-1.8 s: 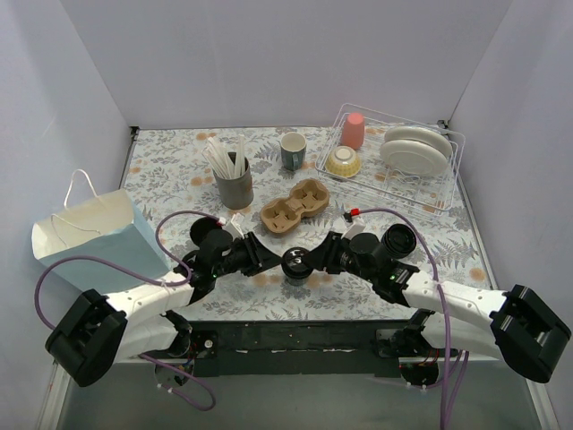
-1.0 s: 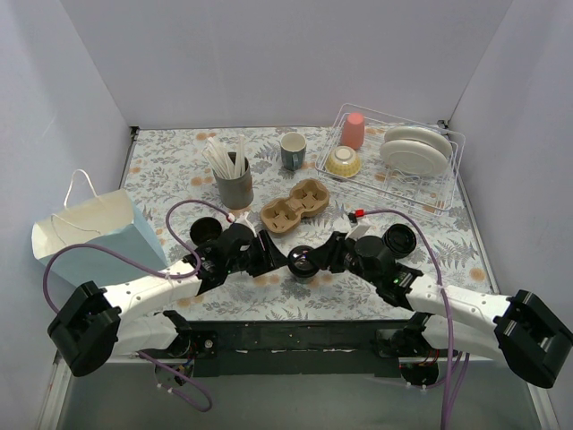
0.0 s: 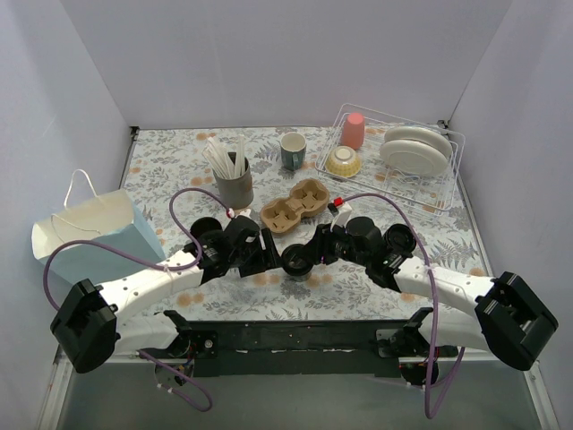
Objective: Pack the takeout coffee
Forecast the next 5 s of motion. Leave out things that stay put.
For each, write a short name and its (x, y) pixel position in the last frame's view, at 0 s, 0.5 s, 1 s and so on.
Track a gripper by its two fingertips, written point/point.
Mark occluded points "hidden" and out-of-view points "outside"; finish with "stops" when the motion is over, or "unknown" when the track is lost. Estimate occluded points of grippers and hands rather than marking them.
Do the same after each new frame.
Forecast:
robot's left gripper: (265, 269)/(284, 263) (265, 258)/(285, 254) (279, 255)/(296, 252) (278, 259)/(292, 257) (283, 261)/(294, 259) (282, 263)/(293, 259) (283, 264)/(294, 259) (284, 264)/(294, 260) (284, 265)/(295, 260) (286, 265)/(295, 260) (282, 259)/(291, 254)
robot's right gripper: (299, 251)/(306, 248) (298, 252)/(305, 249) (296, 254)/(303, 251) (297, 254)/(303, 251) (299, 255)/(312, 250) (310, 253)/(321, 252) (314, 265)/(322, 267) (312, 267)/(319, 269) (313, 268)/(315, 269) (315, 266)/(316, 266) (311, 255)/(312, 255)

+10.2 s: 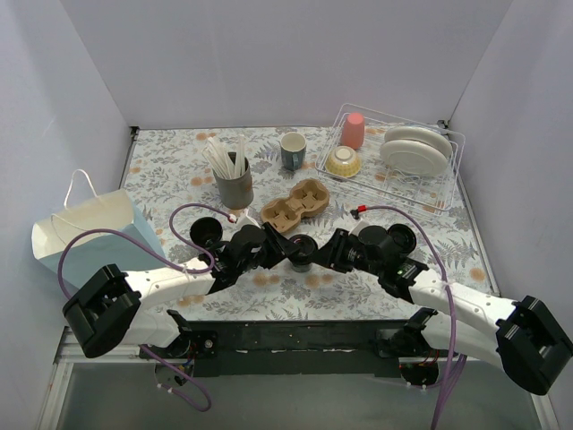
black lidded coffee cup: (302, 253) (302, 253) (302, 252) (300, 251) (301, 249) (301, 246) (303, 246) (317, 258) (330, 266) stops
robot's left gripper: (289, 256)/(297, 250) (289, 256)/(297, 250) (289, 257)/(297, 251) (289, 257)/(297, 251) (288, 254)/(295, 248) (288, 255)/(295, 248) (291, 255)/(299, 249) (278, 283)/(290, 279) (271, 279)/(290, 275) (275, 275)/(297, 274) (278, 274)/(300, 274)
robot's right gripper: (309, 256)/(315, 257) (313, 256)/(316, 257) (314, 256)/(316, 257) (313, 257)/(315, 258) (314, 253)/(315, 254) (314, 249)/(314, 249) (316, 248)/(321, 249) (324, 229)/(330, 229) (325, 247)/(335, 243) (329, 268)/(344, 259) (329, 273)/(343, 265)

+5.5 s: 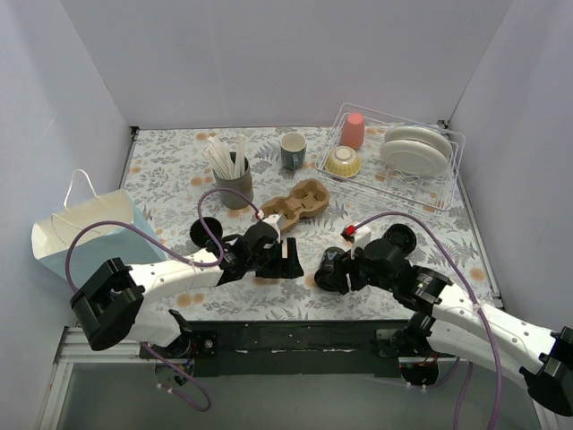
black lidded coffee cup: (332, 269) (333, 261) (345, 261) (346, 265) (347, 267) (346, 267) (347, 267) (356, 253) (361, 244) (361, 238) (362, 233)
robot's left gripper: (280, 272)/(302, 272) (278, 274)/(300, 274) (278, 269)/(299, 270) (282, 262)/(303, 263) (277, 257)/(298, 258) (269, 258)/(290, 259) stops
robot's right gripper: (328, 278)/(343, 268) (333, 273)/(340, 270) (339, 263)/(341, 263) (346, 245)/(358, 246) (332, 247)/(345, 248) (338, 248)/(349, 250) (342, 250)/(342, 250) (344, 244)/(344, 244) (358, 237)/(369, 239) (367, 243)/(379, 246) (372, 234)/(380, 236)

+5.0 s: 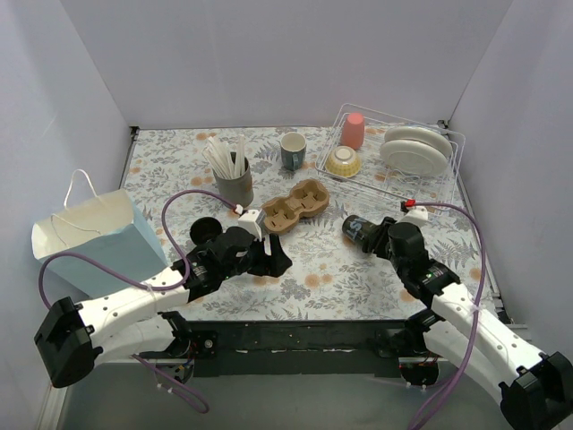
black lidded coffee cup: (362, 233) (361, 230) (363, 225) (361, 229) (359, 230) (360, 228) (368, 220) (377, 216) (370, 216) (365, 214) (365, 209)
robot's left gripper: (269, 257)/(291, 261) (270, 260)/(291, 263) (270, 261)/(292, 265) (271, 263)/(293, 266) (271, 263)/(293, 267) (271, 264)/(293, 267) (271, 263)/(293, 267) (268, 252)/(291, 258) (263, 246)/(286, 252) (261, 244)/(284, 250) (259, 242)/(282, 248)
robot's right gripper: (372, 234)/(381, 237) (371, 237)/(378, 238) (374, 236)/(381, 238) (375, 231)/(382, 233) (370, 233)/(376, 235) (368, 236)/(372, 237) (371, 231)/(371, 231) (379, 219)/(379, 219) (367, 213)/(367, 213) (359, 216)/(359, 216) (359, 210)/(359, 210)

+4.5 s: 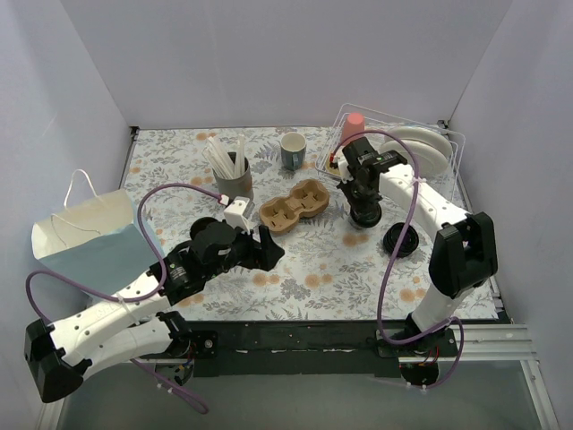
black lidded coffee cup: (364, 214) (365, 208) (365, 207) (367, 208) (370, 208) (371, 217) (366, 231) (365, 228) (364, 225) (364, 225) (365, 232)
robot's right gripper: (359, 216)/(359, 216) (359, 210)/(359, 210) (357, 210)/(359, 208) (356, 208)/(360, 205) (359, 204)/(363, 201) (373, 200)/(377, 198) (362, 213)/(373, 209) (350, 225)/(360, 219) (347, 219)/(354, 212) (342, 213)/(348, 204) (343, 224)/(348, 216)

